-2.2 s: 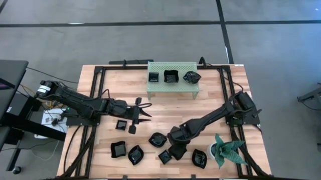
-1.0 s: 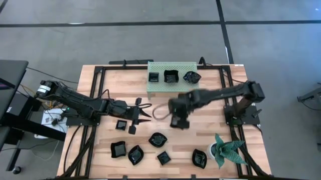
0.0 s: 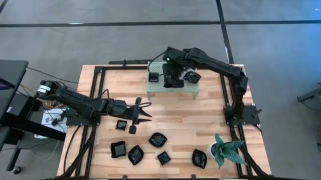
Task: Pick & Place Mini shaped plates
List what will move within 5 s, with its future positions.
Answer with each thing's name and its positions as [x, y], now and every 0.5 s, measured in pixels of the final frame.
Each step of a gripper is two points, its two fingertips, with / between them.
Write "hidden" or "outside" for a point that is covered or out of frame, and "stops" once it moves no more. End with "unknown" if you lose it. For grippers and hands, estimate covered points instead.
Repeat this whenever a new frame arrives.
robot's right gripper: [171, 74]/[171, 74] [172, 71]/[172, 71] [170, 71]/[170, 70] [171, 70]/[170, 67] [172, 88]/[172, 85] [172, 109]/[172, 106] [183, 119]/[183, 117] [167, 129]/[167, 126] [163, 138]/[163, 136] [162, 137]/[162, 134] [162, 136]/[162, 135]

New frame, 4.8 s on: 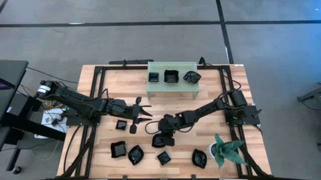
black leaf-shaped dish: [160, 141] [161, 143] [172, 118] [180, 101] [187, 88] [192, 77] stops
robot's right gripper: [161, 136]/[161, 134] [162, 136]/[162, 136] [174, 114]/[174, 114] [197, 82]/[197, 82] [198, 73]/[198, 73] [198, 72]/[198, 71] [198, 72]/[199, 71] [191, 91]/[192, 90] [189, 122]/[189, 119] [196, 147]/[198, 144] [201, 153]/[203, 150]

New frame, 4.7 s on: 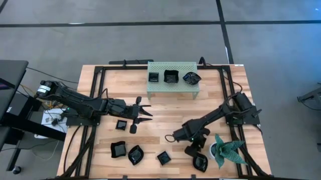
black leaf-shaped dish: [200, 162] [201, 161] [201, 161] [200, 160] [200, 160] [198, 160] [197, 139] [194, 99] [193, 84] [194, 76] [194, 69]
robot's right gripper: [200, 152]/[202, 149] [201, 155]/[203, 152] [200, 158]/[202, 155] [203, 154]/[205, 151] [203, 153]/[205, 150] [198, 154]/[198, 154] [195, 137]/[195, 137] [189, 99]/[189, 99] [196, 72]/[196, 72] [194, 64]/[194, 64] [198, 59]/[198, 59]

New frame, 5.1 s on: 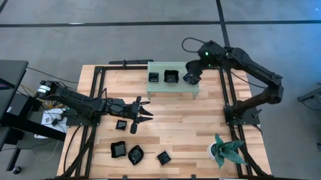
black leaf-shaped dish: [194, 67] [195, 72] [195, 76] [194, 77] stops
robot's right gripper: [198, 61]/[198, 61] [204, 66]/[204, 66] [201, 73]/[201, 73] [200, 72]/[200, 72] [200, 74]/[202, 74] [198, 80]/[200, 80] [189, 82]/[191, 81] [194, 81]/[195, 80] [191, 82]/[192, 81] [189, 98]/[190, 96] [190, 100]/[190, 97]

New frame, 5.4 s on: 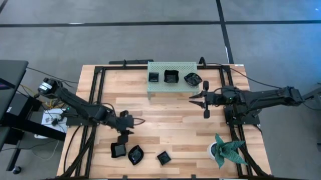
small black square dish: [121, 125] [121, 125] [121, 124] [121, 123] [129, 110] [140, 89] [148, 76] [151, 76] stops
robot's left gripper: [134, 128]/[134, 133] [124, 128]/[124, 132] [122, 126]/[122, 130] [122, 125]/[122, 127] [132, 126]/[132, 127] [150, 98]/[150, 98] [155, 78]/[155, 78] [155, 78]/[155, 78] [155, 78]/[155, 80] [160, 96]/[160, 100] [160, 133]/[159, 136]

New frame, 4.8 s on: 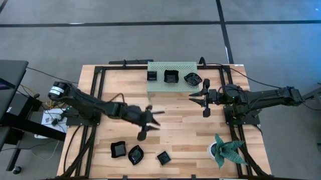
small black square dish: [164, 158] [164, 158] [164, 158] [164, 158] [164, 158] [164, 157] [164, 156] [164, 156] [163, 156] [163, 156] [165, 150]
robot's left gripper: [161, 124]/[160, 128] [162, 138]/[162, 141] [164, 151]/[164, 154] [161, 151]/[162, 154] [160, 150]/[160, 153] [158, 153]/[159, 156] [159, 152]/[160, 155] [160, 153]/[160, 154] [161, 152]/[161, 152] [161, 151]/[161, 151] [166, 140]/[166, 140]
robot's right gripper: [189, 98]/[189, 95] [189, 99]/[189, 96] [181, 115]/[181, 112] [176, 132]/[175, 129] [176, 141]/[175, 138] [179, 149]/[177, 146] stops

